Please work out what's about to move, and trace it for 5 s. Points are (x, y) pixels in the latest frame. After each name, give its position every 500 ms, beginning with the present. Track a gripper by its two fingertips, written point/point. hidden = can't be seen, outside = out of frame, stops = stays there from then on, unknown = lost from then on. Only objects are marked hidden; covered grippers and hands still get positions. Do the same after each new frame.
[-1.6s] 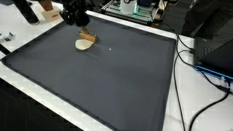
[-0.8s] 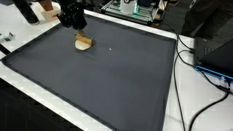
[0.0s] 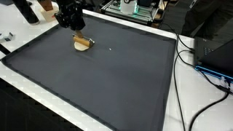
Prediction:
wooden dough roller: (81, 39) (80, 39) (79, 40) (79, 40) (79, 40) (79, 40) (78, 40) (76, 40) (75, 40) (74, 38) (79, 35)
gripper: (74, 32)/(80, 27) (71, 34)/(77, 30) (71, 34)/(77, 30) (70, 35)/(76, 31) (70, 35)/(76, 31) (72, 34)/(78, 30) (69, 34)/(75, 30) (66, 33)/(73, 30) (65, 33)/(73, 30) (61, 28)/(70, 26) (68, 22)/(78, 20)

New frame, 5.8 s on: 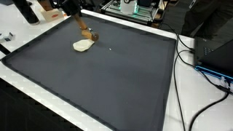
wooden dough roller: (87, 31) (91, 32) (93, 35) (95, 38) (96, 42) (95, 44) (94, 45) (94, 44) (92, 42) (87, 38) (78, 35)
gripper: (70, 20)/(80, 17) (74, 23)/(84, 20) (78, 28)/(87, 24) (80, 33)/(87, 28) (82, 37)/(88, 33) (81, 40)/(86, 35) (80, 41)/(85, 36) (79, 40)/(85, 36) (78, 38)/(84, 34) (72, 31)/(79, 28) (62, 23)/(70, 23)

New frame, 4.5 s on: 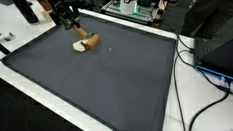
wooden dough roller: (88, 38) (79, 35) (72, 32) (63, 29) (57, 28) (54, 28) (54, 27) (56, 25) (55, 27) (56, 31) (59, 34)
gripper: (72, 31)/(79, 28) (62, 24)/(71, 23) (55, 17)/(65, 19) (47, 10)/(56, 16) (45, 8)/(53, 16) (44, 9)/(52, 18) (48, 10)/(54, 19) (51, 8)/(56, 18) (50, 11)/(55, 21) (51, 15)/(57, 24) (55, 18)/(61, 27)

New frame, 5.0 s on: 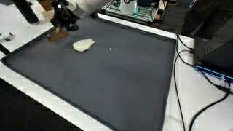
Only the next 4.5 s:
wooden dough roller: (59, 34) (60, 36) (61, 38) (61, 38) (62, 39) (63, 39) (66, 40) (67, 39) (72, 34) (76, 28)
gripper: (55, 18)/(61, 27) (56, 21)/(63, 30) (56, 23)/(63, 32) (56, 23)/(63, 32) (55, 23)/(63, 32) (55, 24)/(64, 31) (55, 25)/(65, 31) (53, 23)/(65, 28) (55, 18)/(68, 21) (59, 12)/(71, 13)

